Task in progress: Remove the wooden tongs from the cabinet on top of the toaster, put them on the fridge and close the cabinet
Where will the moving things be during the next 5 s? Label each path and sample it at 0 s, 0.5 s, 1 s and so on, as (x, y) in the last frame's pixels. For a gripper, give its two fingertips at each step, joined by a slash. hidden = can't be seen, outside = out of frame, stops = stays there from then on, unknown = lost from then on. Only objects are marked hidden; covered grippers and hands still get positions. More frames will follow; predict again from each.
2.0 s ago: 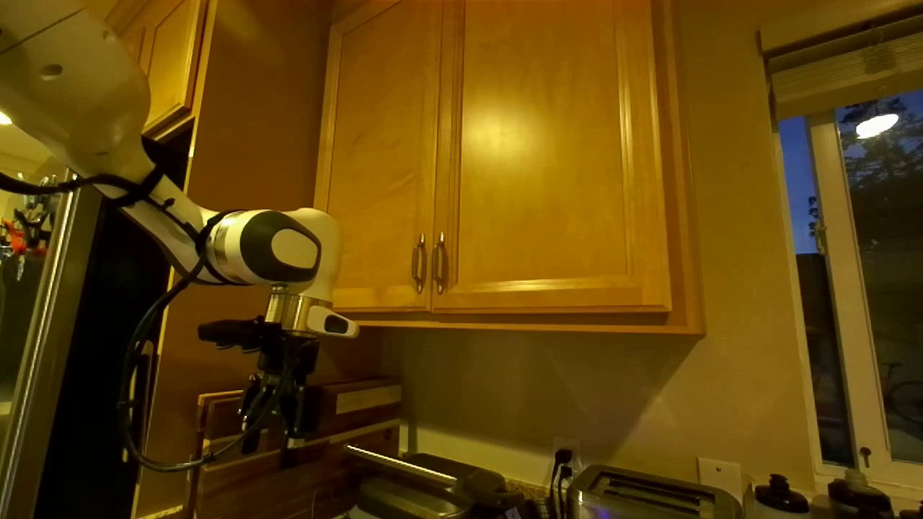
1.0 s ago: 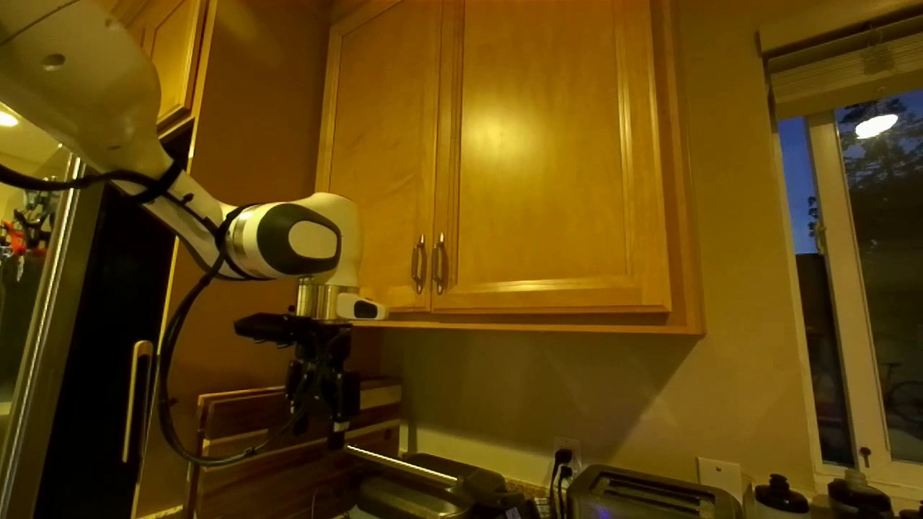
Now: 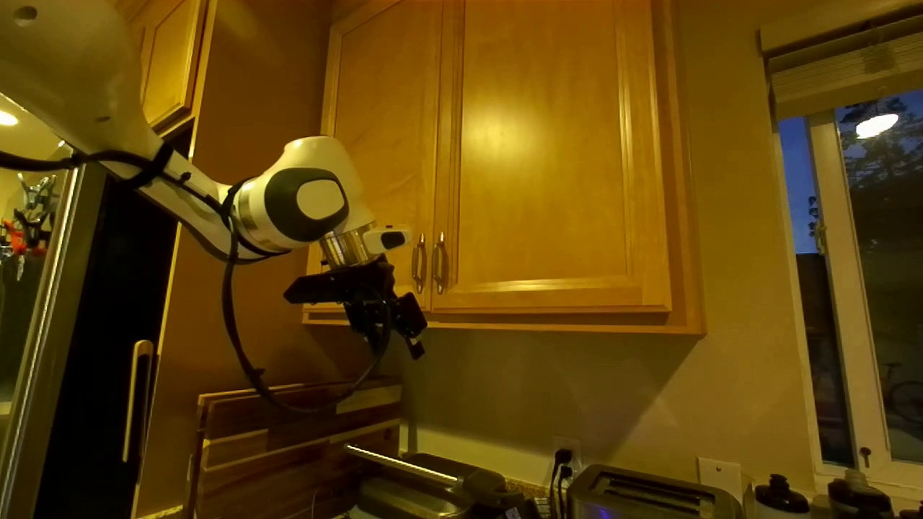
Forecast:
gripper: (417, 355)/(381, 352) (417, 357)/(381, 354) (420, 342)/(385, 340) (432, 287)/(401, 285) (447, 275)/(419, 273) (442, 270)/(428, 268) (440, 268)/(433, 267) (430, 265)/(423, 265) (406, 256)/(398, 255) (380, 326)/(356, 318) (384, 295)/(348, 292)

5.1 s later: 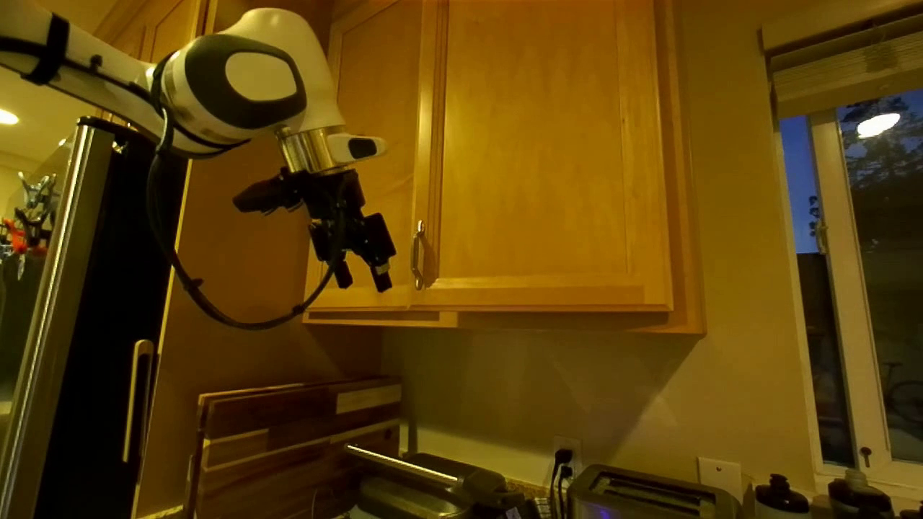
wooden cabinet door: (541, 150) (544, 150) (548, 150) (552, 150) (552, 150) (544, 150) (536, 149) (528, 148) (521, 147) stops
gripper: (385, 290)/(349, 287) (415, 268)/(380, 266) (458, 283)/(427, 280) (449, 283)/(434, 281) (440, 282)/(434, 281) (427, 279)/(421, 279) (401, 268)/(395, 268) (387, 251)/(381, 251) (313, 356)/(294, 348) (293, 345)/(274, 333) (329, 309)/(325, 304)

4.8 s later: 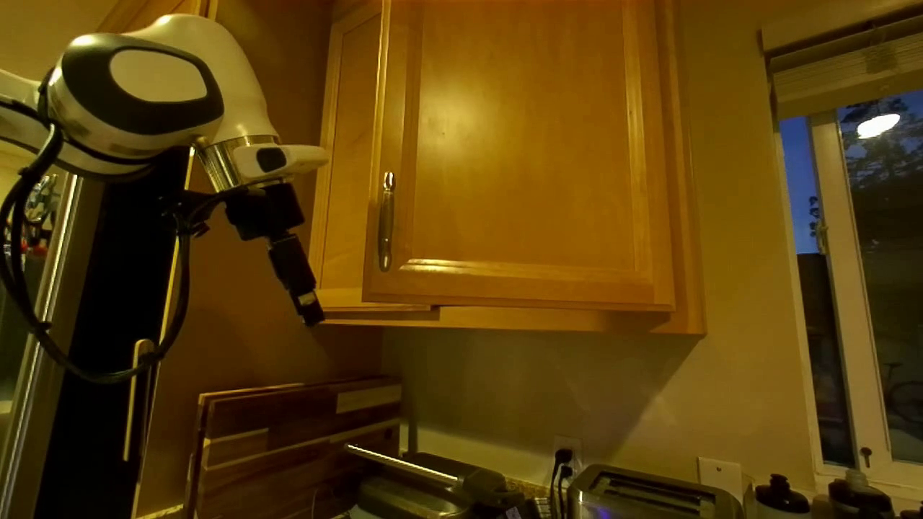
wooden cabinet door: (521, 147) (521, 147) (521, 147) (537, 146) (557, 144) (620, 142) (691, 140) (732, 140) (765, 141) (782, 141) (780, 141)
gripper: (317, 322)/(307, 312) (345, 286)/(352, 288) (372, 251)/(395, 266) (349, 200)/(405, 243) (328, 233)/(371, 278) (361, 257)/(367, 286) (443, 272)/(422, 280) (440, 280)/(416, 274) (441, 279)/(418, 274) (463, 279)/(450, 271) (459, 267)/(452, 257)

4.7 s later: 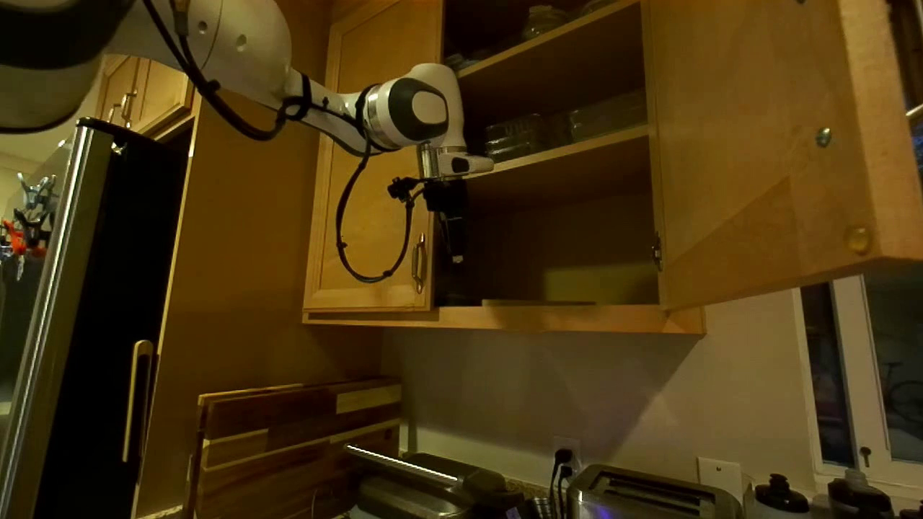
gripper: (460, 277)/(452, 268) (458, 265)/(452, 255) (452, 272)/(451, 265) (455, 273)/(460, 269) (476, 285)/(482, 280) (484, 291)/(490, 286) (479, 298)/(486, 294) (483, 298)/(490, 292) (499, 302)/(505, 291) (499, 309)/(505, 299) (499, 309)/(505, 300)

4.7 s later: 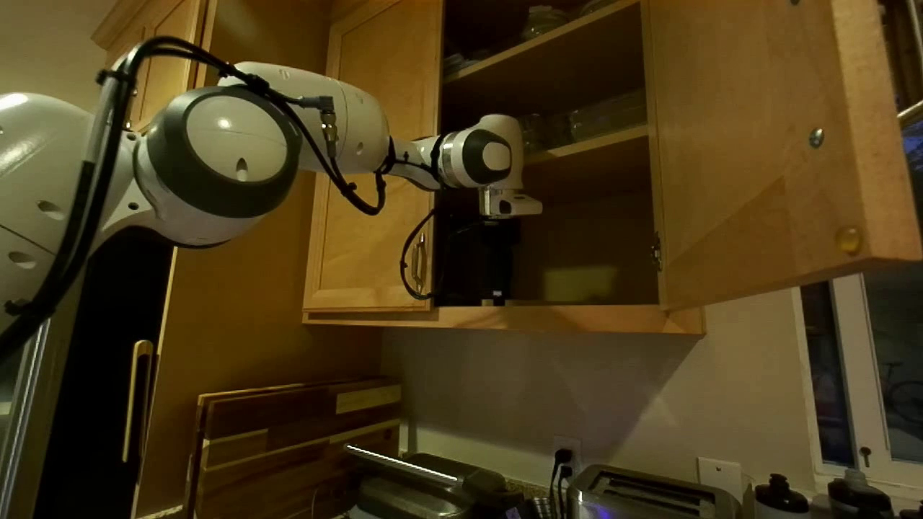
wooden tongs: (538, 303) (540, 302) (542, 301) (542, 301) (540, 299) (526, 292) (518, 322) (509, 353) (499, 379) (491, 386) (490, 390)
gripper: (500, 310)/(504, 302) (499, 309)/(505, 300) (495, 314)/(499, 309) (494, 312)/(497, 309) (494, 308)/(496, 305) (475, 293)/(480, 291) (459, 301)/(467, 301) (457, 335)/(469, 334) (444, 363)/(457, 362) (435, 366)/(448, 365) (434, 367)/(448, 366)

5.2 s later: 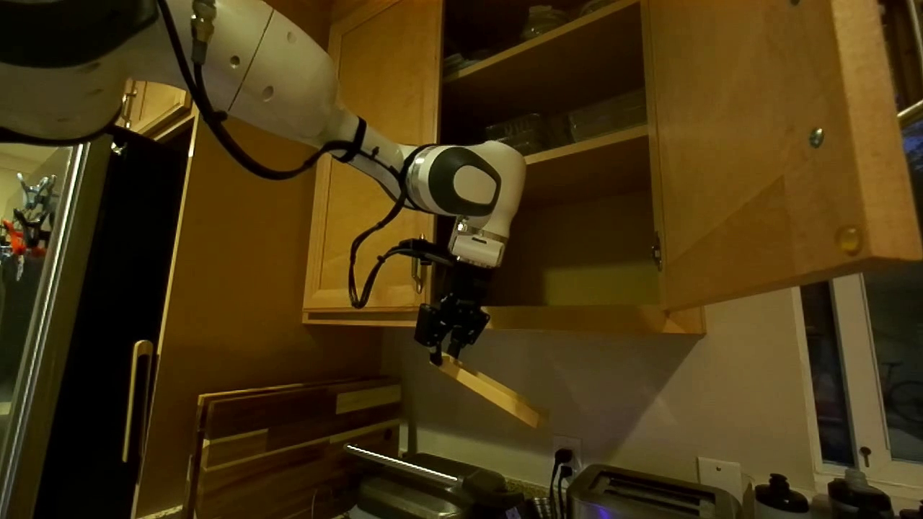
wooden tongs: (490, 392) (470, 409) (406, 408) (346, 387) (309, 382) (301, 383) (295, 383) (247, 376) (198, 374) (177, 377) (166, 370)
gripper: (434, 371)/(448, 370) (413, 383)/(428, 383) (350, 378)/(365, 378) (296, 359)/(311, 358) (256, 358)/(270, 357) (250, 358)/(264, 358) (247, 359)/(261, 358) (204, 348)/(218, 347) (160, 331)/(176, 331) (137, 332)/(152, 334) (137, 333)/(152, 334)

